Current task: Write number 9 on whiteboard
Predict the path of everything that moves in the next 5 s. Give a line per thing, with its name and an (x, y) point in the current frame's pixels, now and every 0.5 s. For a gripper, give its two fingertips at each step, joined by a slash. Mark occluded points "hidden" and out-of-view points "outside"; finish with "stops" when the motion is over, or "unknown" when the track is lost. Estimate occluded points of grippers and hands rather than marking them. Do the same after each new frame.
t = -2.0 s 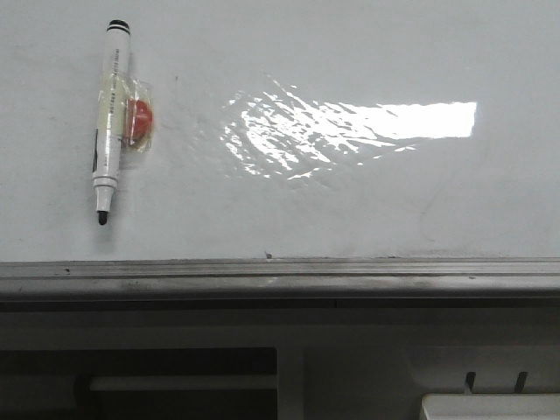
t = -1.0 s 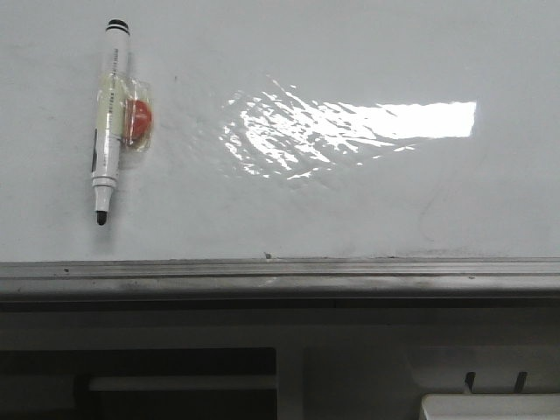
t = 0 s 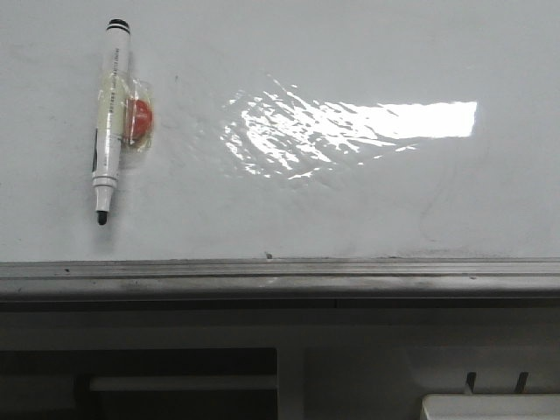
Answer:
white marker with taped red magnet: (115, 121) (115, 121) (115, 121) (115, 121) (115, 121) (115, 121) (115, 120) (115, 119) (148, 104) (203, 92) (217, 90)
left gripper: outside outside outside outside outside (99, 132)/(73, 119) (122, 163)/(97, 148) (119, 165)/(104, 152) (142, 162)/(126, 147) (177, 164)/(161, 135) (188, 169)/(171, 134)
right gripper: outside outside outside outside outside outside outside outside outside (425, 31)/(468, 48) (350, 37)/(398, 51)

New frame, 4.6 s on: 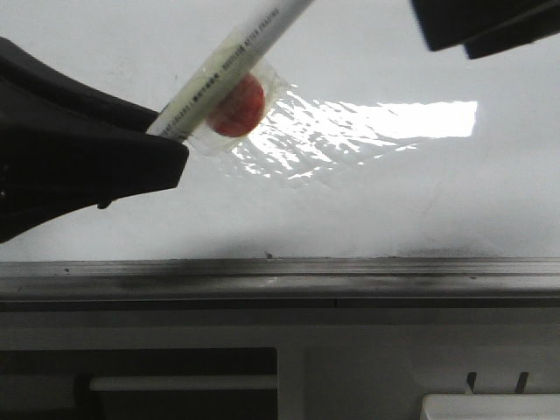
white marker with taped red magnet: (215, 89) (218, 90) (221, 92) (233, 93) (213, 46) (319, 0) (291, 0) (304, 10) (293, 38) (246, 76) (218, 85)
left gripper: (184, 165)/(168, 133) (189, 170)/(172, 134) (195, 175)/(177, 135) (144, 74)/(120, 38) outside outside outside outside outside (151, 82)/(121, 50) (235, 126)/(204, 93)
right gripper: (425, 31)/(468, 48) (331, 39)/(381, 51) (237, 47)/(294, 55) (229, 50)/(284, 57) (220, 0)/(277, 2) outside outside outside outside (234, 20)/(289, 24) (201, 25)/(263, 31)

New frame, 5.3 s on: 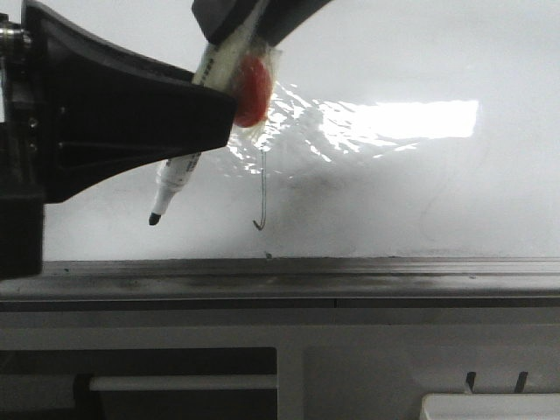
white marker with taped red magnet: (220, 87) (185, 101) (150, 116) (123, 128) stops
left gripper: (232, 122)/(207, 94) (200, 128)/(179, 86) (167, 134)/(152, 77) (145, 138)/(131, 70) (148, 117)/(120, 71) (119, 33)/(59, 70) outside outside outside outside outside
right gripper: (207, 27)/(266, 34) (193, 25)/(268, 42) (179, 23)/(271, 50) (167, 20)/(272, 56) (164, 15)/(269, 46) (171, 0)/(269, 3) outside outside outside outside outside

